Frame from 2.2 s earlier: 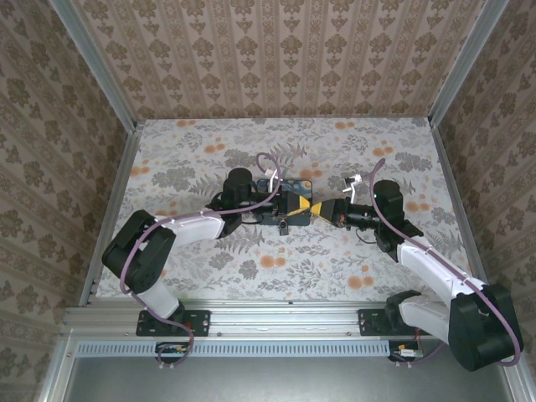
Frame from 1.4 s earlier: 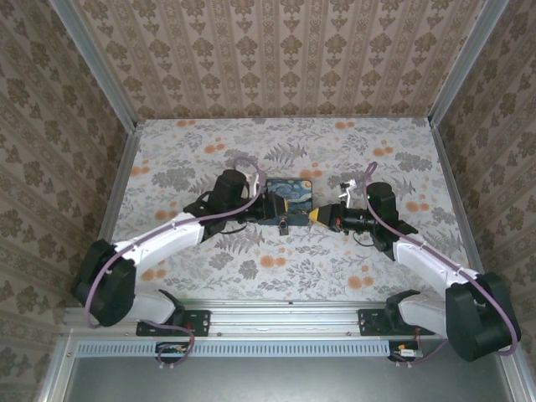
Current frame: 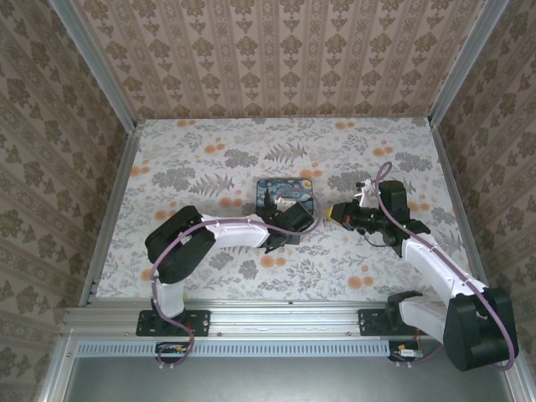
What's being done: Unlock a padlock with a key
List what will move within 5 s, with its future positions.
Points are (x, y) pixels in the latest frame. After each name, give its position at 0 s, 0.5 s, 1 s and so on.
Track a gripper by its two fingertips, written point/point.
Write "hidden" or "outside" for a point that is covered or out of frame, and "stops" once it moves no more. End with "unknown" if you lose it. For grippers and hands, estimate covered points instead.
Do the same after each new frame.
blue tin box: (284, 202) (285, 203) (284, 205) (278, 210) (271, 206) (272, 204) (273, 229) (269, 223) stops
small metal padlock: hidden hidden hidden (269, 222) (266, 213) (266, 208) (266, 226) (265, 218) stops
small key on ring: (325, 215) (328, 216) (330, 215) (330, 209) (326, 207) (324, 205) (324, 205) (324, 205) (321, 207) (308, 218) (296, 237)
robot's left gripper: (284, 229)/(295, 229) (286, 229)/(294, 229) (279, 221)/(287, 220) (268, 226)/(276, 224) (269, 213)/(277, 211) (266, 209)/(274, 208) (265, 231)/(274, 231) (264, 222)/(275, 221) (259, 213)/(272, 212) (245, 177)/(258, 174) (262, 179)/(272, 176)
robot's right gripper: (327, 210)/(328, 211) (330, 210)/(330, 210) (332, 209)/(333, 209) (333, 201)/(333, 201) (329, 201)/(329, 201) (326, 200)/(326, 200) (326, 200)/(326, 200) (325, 199)/(326, 199) (322, 201)/(323, 201) (308, 213)/(309, 213) (298, 230)/(299, 230)

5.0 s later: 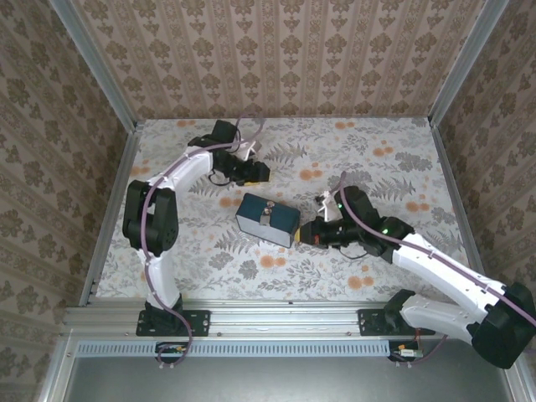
blue tin box: (268, 220) (267, 222) (271, 221) (282, 219) (286, 219) stops
small metal padlock: (265, 218) (266, 220) (271, 219) (287, 215) (291, 212) (294, 211) (294, 211) (295, 210) (296, 210) stops
small key on ring: (296, 239) (276, 246) (280, 230) (299, 221) (314, 219) (323, 218) stops
robot's left gripper: (261, 181)/(271, 178) (253, 194)/(261, 191) (254, 197)/(261, 194) (272, 210)/(280, 208) (266, 194)/(275, 192) (294, 198)/(301, 207) (297, 200)/(297, 216) (303, 199)/(300, 218) (303, 201)/(299, 219) (308, 202)/(303, 219) (310, 198)/(305, 217)
robot's right gripper: (296, 234)/(296, 234) (274, 247)/(274, 247) (280, 225)/(280, 225) (304, 221)/(304, 221) (321, 219)/(322, 219) (325, 214)/(325, 214) stops

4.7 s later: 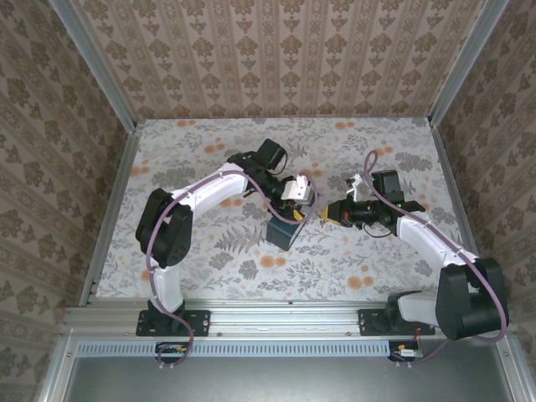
small key on ring: (322, 217) (320, 217) (319, 216) (317, 215) (315, 212) (313, 213) stops
robot's right gripper: (323, 213)/(323, 213) (323, 213)/(323, 213) (323, 212)/(323, 213) (318, 212)/(318, 212) (317, 206)/(317, 207) (315, 209)/(315, 209) stops

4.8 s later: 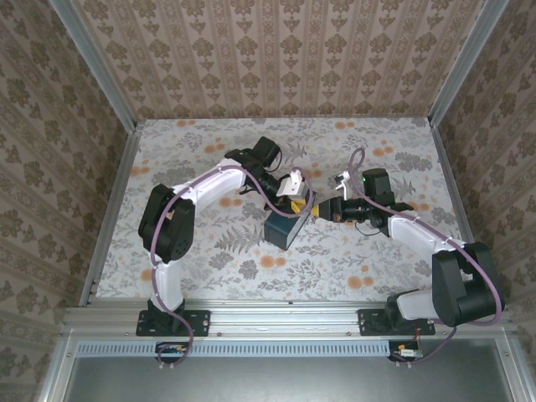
blue tin box: (290, 218) (289, 218) (288, 218) (286, 218) (285, 218) (284, 217) (284, 218) (283, 220) (282, 220) stops
small key on ring: (311, 213) (309, 213) (308, 213) (306, 212) (304, 212) (303, 211) (303, 212) (302, 213) stops
robot's right gripper: (313, 209)/(313, 209) (310, 208)/(311, 208) (309, 209)/(309, 209) (305, 210)/(306, 210) (305, 210)/(305, 210) (304, 209)/(304, 209) (305, 209)/(305, 209) (304, 211)/(304, 211) (302, 213)/(302, 213) (301, 210)/(301, 210) (299, 208)/(299, 209)

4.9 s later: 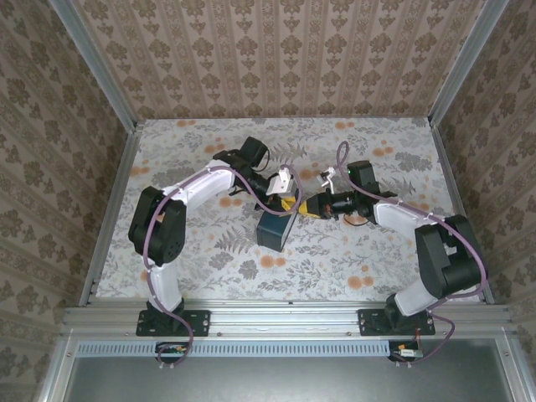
robot's right gripper: (299, 208)/(299, 208) (297, 208)/(297, 209) (297, 207)/(297, 207) (300, 209)/(300, 209) (306, 206)/(306, 206) (306, 206)/(306, 207) (303, 205)/(303, 206) (302, 205)/(303, 206) (310, 202)/(314, 203) (304, 212)/(308, 210) (302, 210)/(306, 209)

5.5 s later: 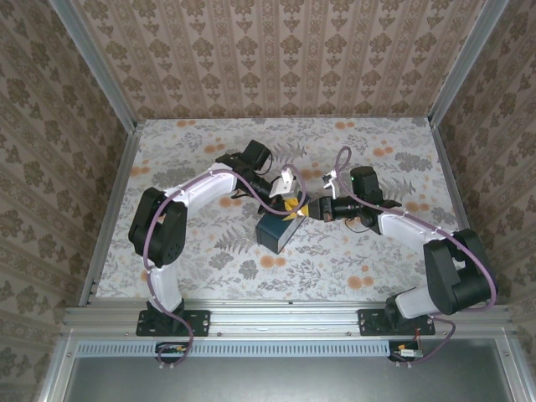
robot's left gripper: (299, 208)/(297, 215) (300, 209)/(299, 215) (302, 209)/(300, 216) (300, 202)/(297, 216) (296, 179)/(294, 195) (296, 194)/(294, 210) (278, 178)/(280, 192) (273, 170)/(276, 183) (275, 174)/(277, 187) (275, 174)/(277, 187) (280, 181)/(282, 194)
robot's right gripper: (302, 208)/(302, 208) (303, 211)/(303, 211) (306, 210)/(309, 216) (319, 204)/(324, 209) (314, 210)/(320, 212) (316, 221)/(326, 214) (301, 219)/(310, 205) (301, 213)/(308, 201) (301, 218)/(307, 206) (300, 211)/(305, 201) (303, 210)/(307, 201)

